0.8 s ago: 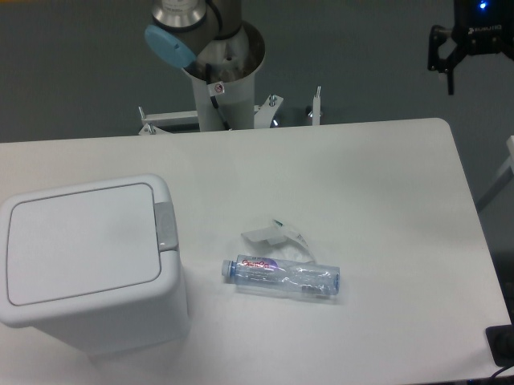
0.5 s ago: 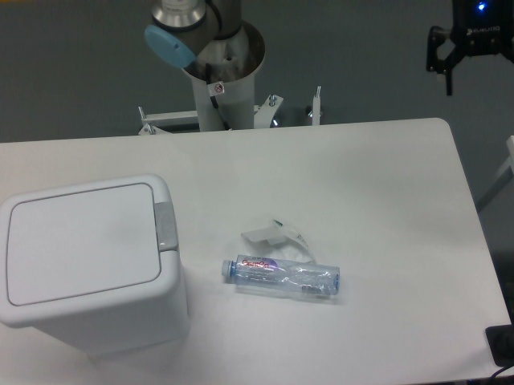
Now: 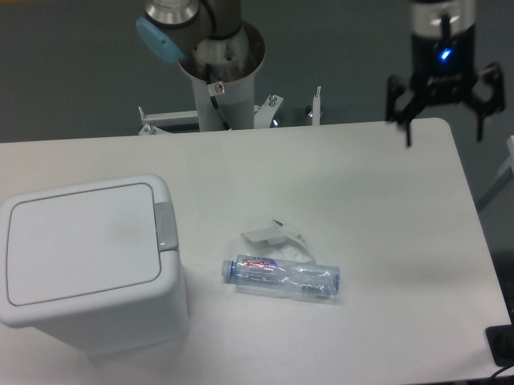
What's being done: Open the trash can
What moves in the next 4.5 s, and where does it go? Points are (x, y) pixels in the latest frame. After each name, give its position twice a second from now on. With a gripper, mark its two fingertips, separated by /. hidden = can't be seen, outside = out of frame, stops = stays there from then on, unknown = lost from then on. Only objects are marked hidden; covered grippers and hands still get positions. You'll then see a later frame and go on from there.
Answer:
white trash can lid: (83, 244) (83, 244) (83, 244) (83, 244) (83, 244) (83, 244) (66, 239) (27, 229) (14, 231) (13, 237)
gripper: (485, 127)/(421, 133) (395, 181)/(332, 197) (257, 208)/(196, 218) (238, 211)/(180, 219) (226, 215)/(169, 223) (226, 217)/(170, 225) (226, 217)/(170, 225) (226, 218)/(170, 227) (228, 220)/(171, 229) (327, 195)/(267, 212)

